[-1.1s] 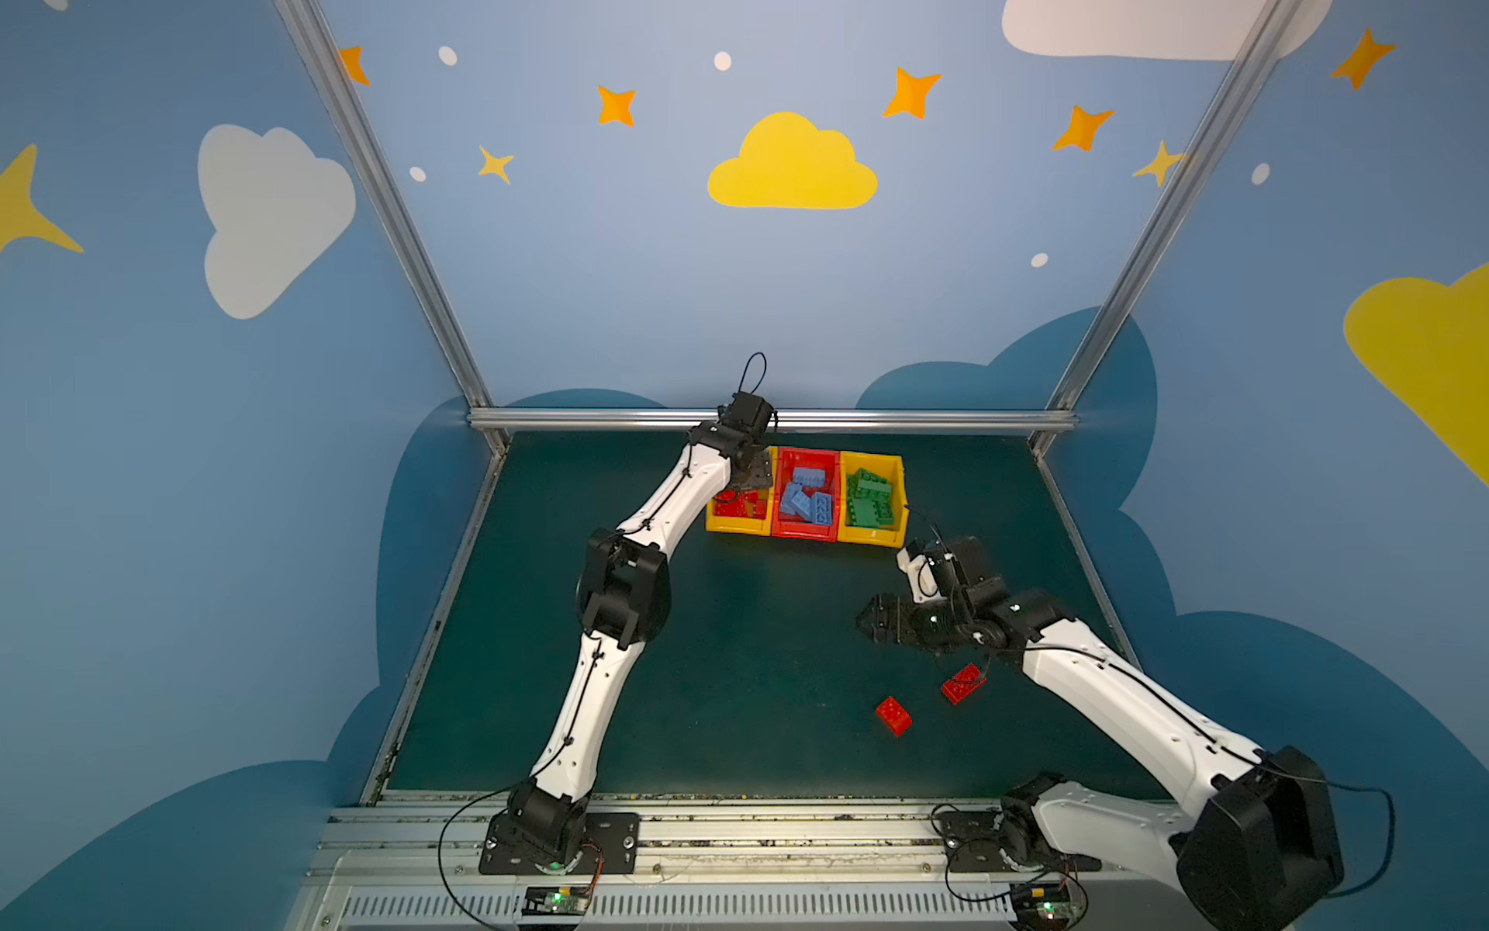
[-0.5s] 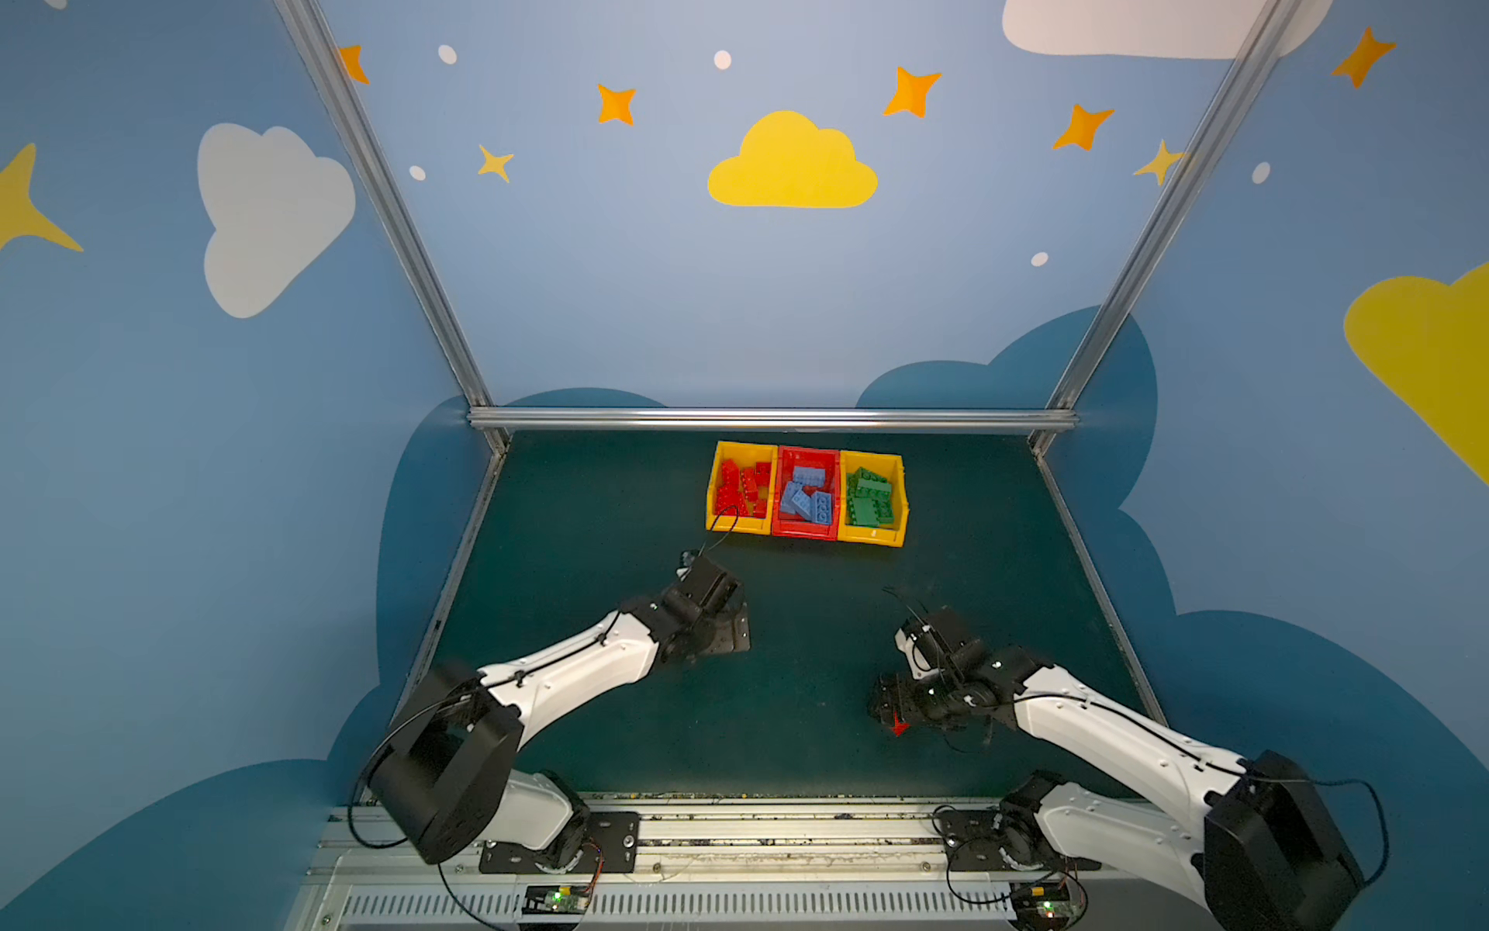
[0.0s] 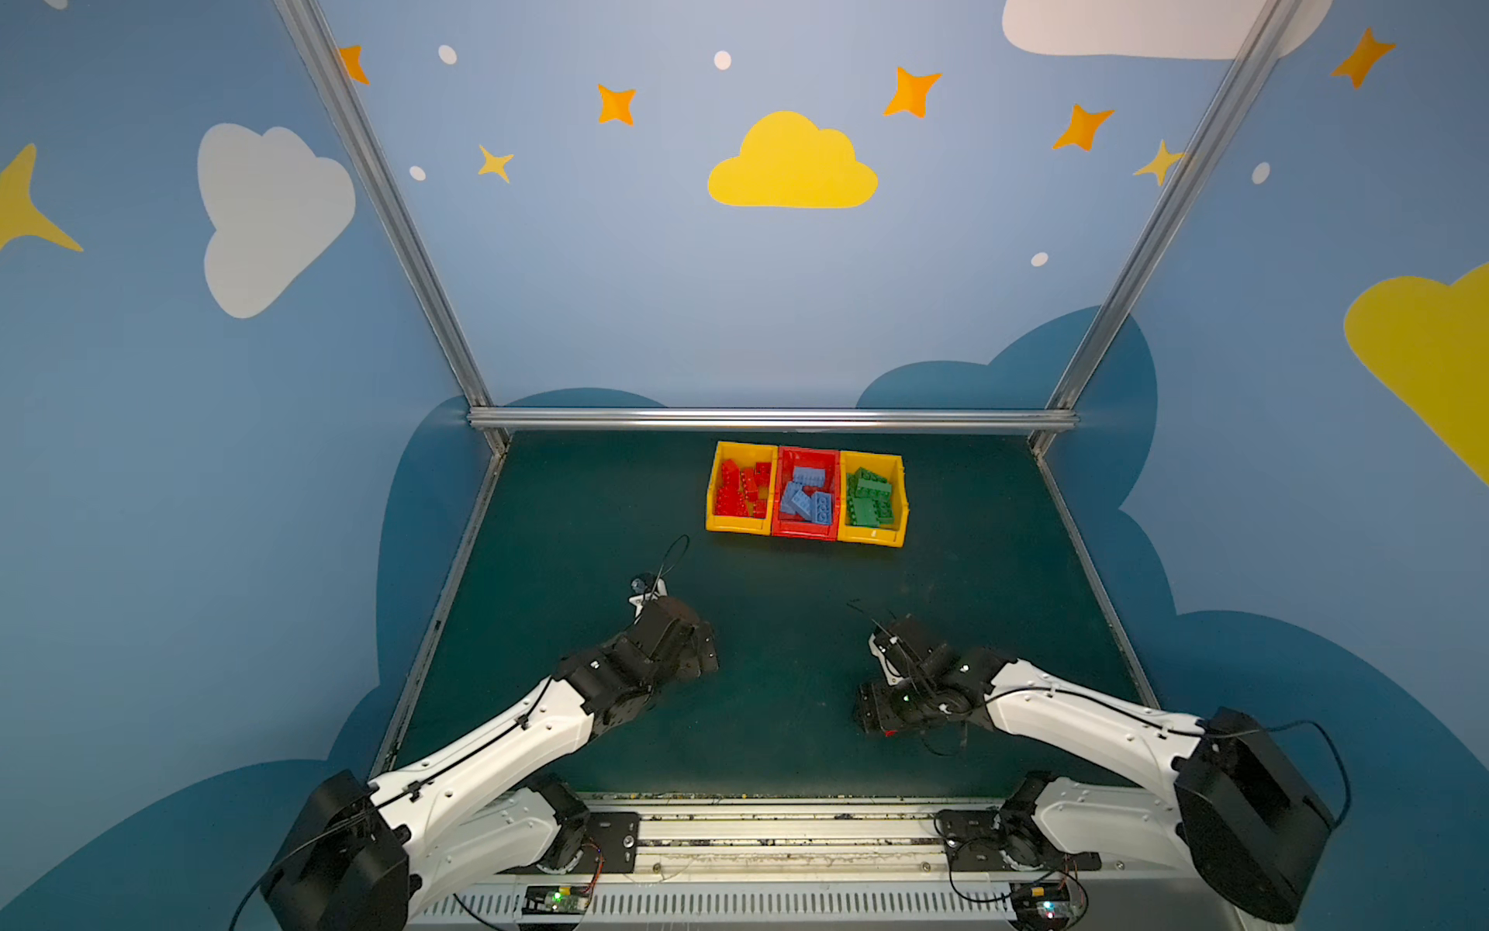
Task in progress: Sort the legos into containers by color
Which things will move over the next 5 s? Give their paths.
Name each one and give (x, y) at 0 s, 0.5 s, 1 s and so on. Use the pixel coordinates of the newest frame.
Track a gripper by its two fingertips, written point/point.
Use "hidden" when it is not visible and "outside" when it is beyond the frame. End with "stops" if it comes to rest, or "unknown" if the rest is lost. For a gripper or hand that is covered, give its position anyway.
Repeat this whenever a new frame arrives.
red lego brick: (886, 717) hidden hidden hidden (747, 491) stops
red lego brick: hidden hidden (963, 684) (963, 684) (963, 684) (963, 684) (963, 684) hidden (888, 618) (787, 503) (758, 498)
left gripper: (707, 638)/(717, 668) (690, 648)/(701, 678) (678, 652)/(689, 683) (673, 648)/(682, 678) (688, 644)/(695, 676) (742, 640)/(742, 680) (797, 659)/(793, 698) (771, 652)/(770, 689) (726, 633)/(732, 668) (687, 626)/(700, 655) (659, 616)/(674, 646)
right gripper: (866, 729)/(863, 694) (832, 684)/(827, 649) (785, 604)/(779, 573) (741, 510)/(738, 484) (783, 541)/(780, 512) (905, 656)/(907, 617) (930, 686)/(940, 655) (926, 680)/(932, 654) (877, 613)/(879, 591) (783, 506)/(786, 486) (753, 479)/(761, 452)

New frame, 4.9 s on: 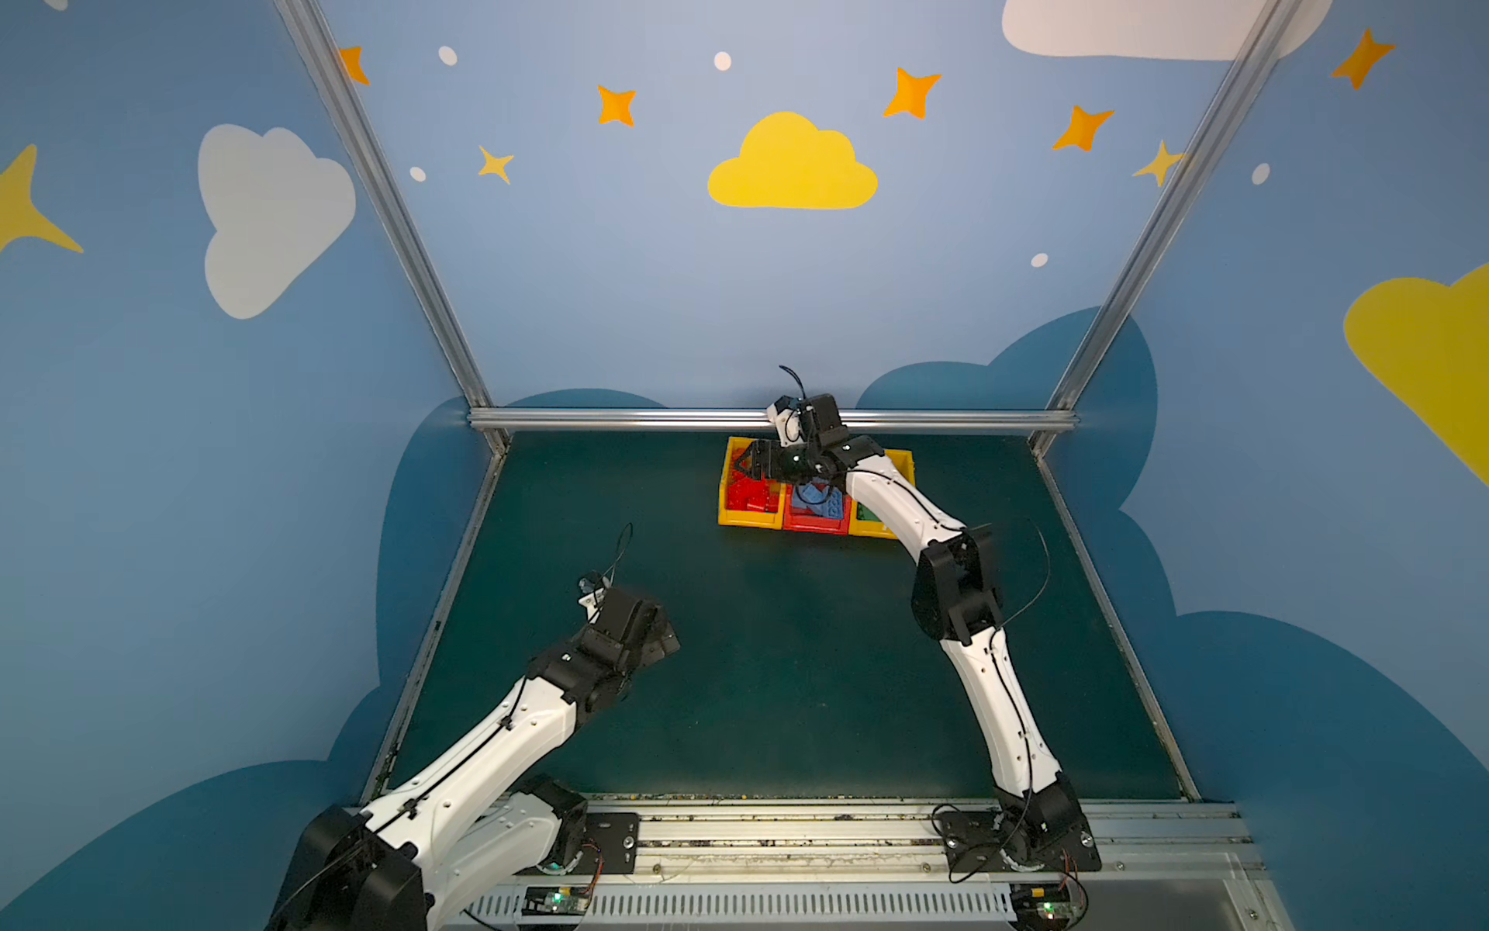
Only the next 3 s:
left gripper: (663, 617)/(677, 647) (644, 615)/(660, 641) (619, 603)/(638, 626) (593, 591)/(612, 610) (601, 578)/(617, 600) (606, 570)/(623, 593) (607, 568)/(624, 591)
right gripper: (740, 472)/(749, 447) (806, 507)/(809, 472) (879, 585)/(880, 557) (947, 631)/(952, 605) (946, 606)/(955, 578) (937, 598)/(942, 570) (935, 596)/(940, 568)

